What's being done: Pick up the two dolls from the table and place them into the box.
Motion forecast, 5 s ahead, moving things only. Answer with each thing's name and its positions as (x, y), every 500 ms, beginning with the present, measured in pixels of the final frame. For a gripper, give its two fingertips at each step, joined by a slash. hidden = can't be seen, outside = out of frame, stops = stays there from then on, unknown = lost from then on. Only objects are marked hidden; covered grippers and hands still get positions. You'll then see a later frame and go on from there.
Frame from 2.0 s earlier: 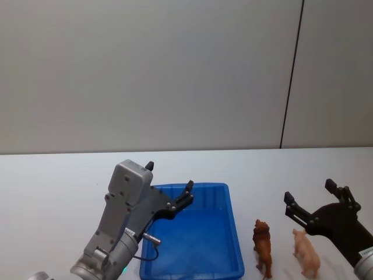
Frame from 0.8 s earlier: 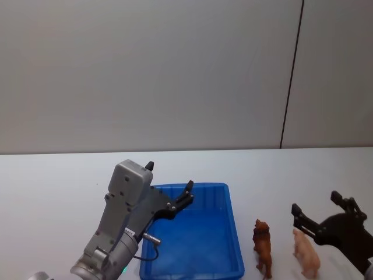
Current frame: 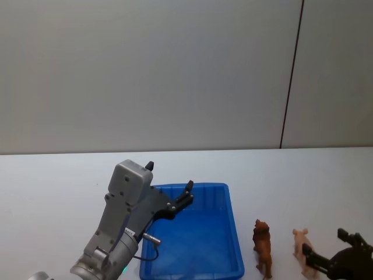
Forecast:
pink toy pig: (307, 253) (307, 253) (307, 253) (302, 245) (291, 215) (263, 192) (233, 190) (215, 208) (196, 226) stops
robot's right gripper: (304, 247)/(337, 232) (294, 263)/(326, 248) (289, 268)/(314, 257) (295, 262)/(306, 257) (291, 235)/(302, 230) (261, 205)/(271, 198) (222, 205)/(236, 196) (206, 212)/(231, 195) (226, 212)/(256, 194) (247, 220)/(277, 205) (254, 229)/(284, 217)

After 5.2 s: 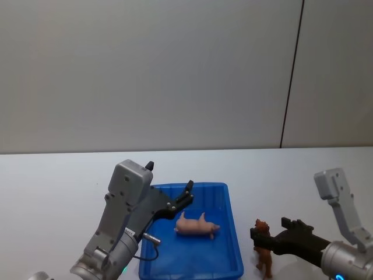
pink toy pig: (196, 226) (196, 226) (196, 226) (196, 226) (196, 226) (195, 224) (195, 221) stops
brown toy lion: (263, 247) (263, 247) (266, 243) (261, 216) (238, 197) (226, 210) (217, 231) (207, 252) stops
robot's left gripper: (151, 164)/(189, 183) (151, 164)/(189, 183) (151, 164)/(189, 183) (151, 164)/(189, 183) (151, 164)/(189, 183) (151, 164)/(189, 183) (151, 164)/(189, 183) (151, 164)/(189, 183) (149, 165)/(186, 184) (123, 176)/(161, 194) (106, 206)/(143, 224)
robot's right gripper: (252, 232)/(281, 221) (250, 234)/(271, 227) (255, 230)/(267, 226) (251, 204)/(263, 200) (227, 178)/(240, 173) (207, 188)/(224, 182) (201, 195)/(228, 184) (226, 202)/(254, 188) (240, 211)/(268, 194) (244, 213)/(272, 196) (246, 214)/(273, 197)

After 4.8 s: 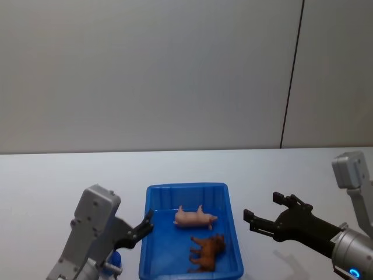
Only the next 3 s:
round blue toy: (109, 261) (109, 261) (109, 261) (109, 261) (109, 261) (109, 252) (122, 217)
robot's left gripper: (111, 194)/(148, 212) (99, 225)/(135, 243) (91, 242)/(127, 260) (92, 241)/(127, 257) (98, 245)/(128, 260) (102, 246)/(120, 255) (117, 208)/(131, 216)

